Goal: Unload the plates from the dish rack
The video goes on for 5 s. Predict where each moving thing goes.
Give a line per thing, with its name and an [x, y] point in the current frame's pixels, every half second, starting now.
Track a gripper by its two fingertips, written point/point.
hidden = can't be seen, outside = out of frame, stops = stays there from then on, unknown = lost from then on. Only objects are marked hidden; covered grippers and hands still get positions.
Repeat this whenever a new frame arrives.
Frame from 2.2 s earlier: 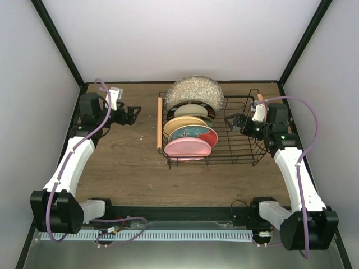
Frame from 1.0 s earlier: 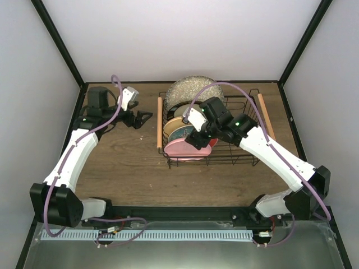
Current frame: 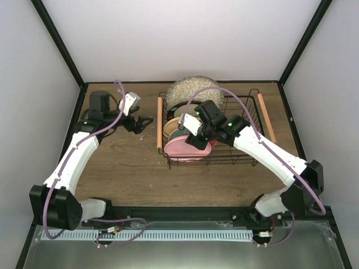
pink plate: [187, 148] [189, 147] [190, 144] [191, 138] [192, 130] [190, 123] [188, 120] [179, 100] [151, 86] [115, 91] [117, 98]
robot's left gripper: [140, 108]/[153, 120] [140, 111]/[153, 123] [140, 113]/[153, 125] [141, 107]/[154, 119] [152, 100]/[162, 114] [167, 106]/[173, 123] [172, 113]/[173, 116] [172, 107]/[173, 109] [104, 62]/[106, 62] [105, 102]/[106, 101] [110, 117]/[110, 115]
robot's right gripper: [186, 142]/[190, 133] [188, 140]/[190, 135] [194, 129]/[195, 128] [195, 125]/[196, 124] [204, 113]/[204, 113] [203, 110]/[204, 109] [205, 106]/[205, 105] [198, 107]/[215, 90] [210, 92]/[238, 76] [209, 95]/[236, 81] [204, 99]/[230, 86]

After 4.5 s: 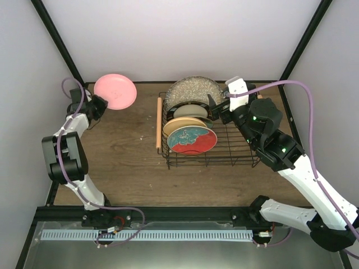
pink plate: [115, 92] [117, 99] [119, 105] [121, 111] stops
red and teal plate: [192, 140] [192, 140] [192, 140] [192, 140] [192, 140] [192, 140] [192, 140] [192, 140] [192, 140] [192, 140] [195, 133]
robot's left gripper: [105, 103]/[106, 102] [110, 117]/[110, 116] [110, 125]/[114, 111] [100, 126]/[107, 110] [141, 78]/[155, 85] [181, 115]/[181, 132] [185, 122]/[184, 136] [186, 125]/[186, 135] [188, 127]/[188, 130] [190, 124]/[190, 126] [192, 119]/[192, 120]
robot's right gripper: [209, 95]/[236, 81] [204, 100]/[230, 87] [199, 103]/[223, 89] [194, 106]/[216, 92] [202, 95]/[226, 84] [210, 93]/[236, 84] [214, 96]/[240, 89] [216, 96]/[242, 89] [217, 99]/[243, 92] [218, 102]/[244, 95] [221, 103]/[248, 97]

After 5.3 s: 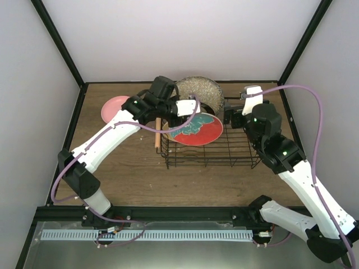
red and teal plate: [196, 129] [199, 96] [115, 38] [112, 65] [118, 88] [122, 100] [122, 105] [121, 108] [120, 111] stops
robot's left gripper: [192, 113]/[192, 114] [185, 80]/[185, 81] [92, 39]/[93, 39] [97, 106]/[98, 105] [102, 103]/[102, 103] [105, 106]/[105, 106] [105, 111]/[106, 111] [104, 117]/[107, 108] [97, 124]/[103, 109] [125, 76]/[137, 78] [176, 112]/[177, 122]
robot's right gripper: [225, 101]/[253, 97] [232, 97]/[260, 95] [232, 98]/[260, 96] [226, 98]/[253, 95] [222, 97]/[248, 94] [220, 97]/[247, 93] [220, 97]/[247, 93] [221, 96]/[248, 93] [222, 96]/[249, 93] [222, 98]/[248, 95] [225, 98]/[252, 95]

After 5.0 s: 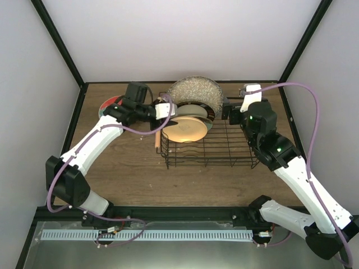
yellow plate: [185, 129] [185, 129] [185, 129] [186, 129] [188, 125] [191, 120] [194, 110] [149, 89] [103, 69] [111, 91] [118, 107]
robot's left gripper: [176, 113]/[177, 123] [178, 118]/[178, 128] [180, 116]/[180, 125] [182, 116]/[182, 117] [184, 113]/[184, 115] [187, 111]/[187, 111] [186, 90]/[187, 91] [145, 46]/[146, 46] [78, 72]/[79, 72] [101, 114]/[102, 114] [101, 117]/[102, 115]
robot's right gripper: [225, 98]/[252, 95] [228, 99]/[255, 97] [230, 100]/[258, 98] [231, 101]/[259, 100] [231, 103]/[258, 102] [232, 103]/[259, 103] [232, 104]/[259, 104] [231, 106]/[258, 105] [229, 107]/[256, 106] stops

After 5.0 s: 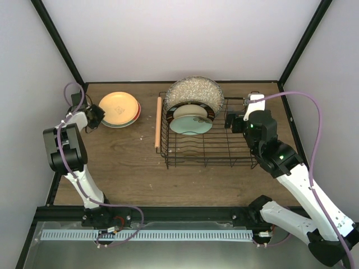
mint green flower plate: [191, 124] [191, 124] [191, 124] [191, 124] [191, 124] [191, 124] [191, 125] [190, 125] [193, 120] [199, 95] [156, 51]
robot's left gripper: [101, 117]/[103, 115] [95, 121]/[104, 110] [104, 83]/[115, 77] [179, 104]/[182, 116] [183, 111]/[184, 122] [187, 114]/[187, 122] [187, 114]/[187, 116] [186, 114]/[186, 115] [187, 112]/[187, 113] [189, 93]/[189, 94] [118, 9]/[120, 9]
robot's right gripper: [229, 107]/[255, 106] [229, 107]/[255, 107] [228, 107]/[254, 106] [229, 109]/[255, 108] [231, 109]/[257, 109] [232, 110]/[258, 110] [235, 111]/[261, 112] [234, 113]/[260, 114] stops

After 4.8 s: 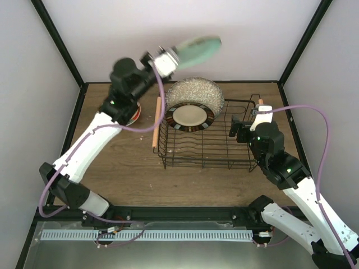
mint green flower plate: [196, 53] [95, 48] [110, 79] [119, 99] [121, 106] [118, 108] stops
robot's left gripper: [174, 48]/[175, 49] [79, 53]/[80, 53] [103, 103]/[103, 103] [106, 106]/[106, 105] [106, 114]/[109, 107] [99, 115]/[107, 99] [95, 123]/[105, 107] [81, 76]/[95, 63] [166, 74]/[173, 88] [178, 96]/[179, 105] [183, 98]/[184, 108]

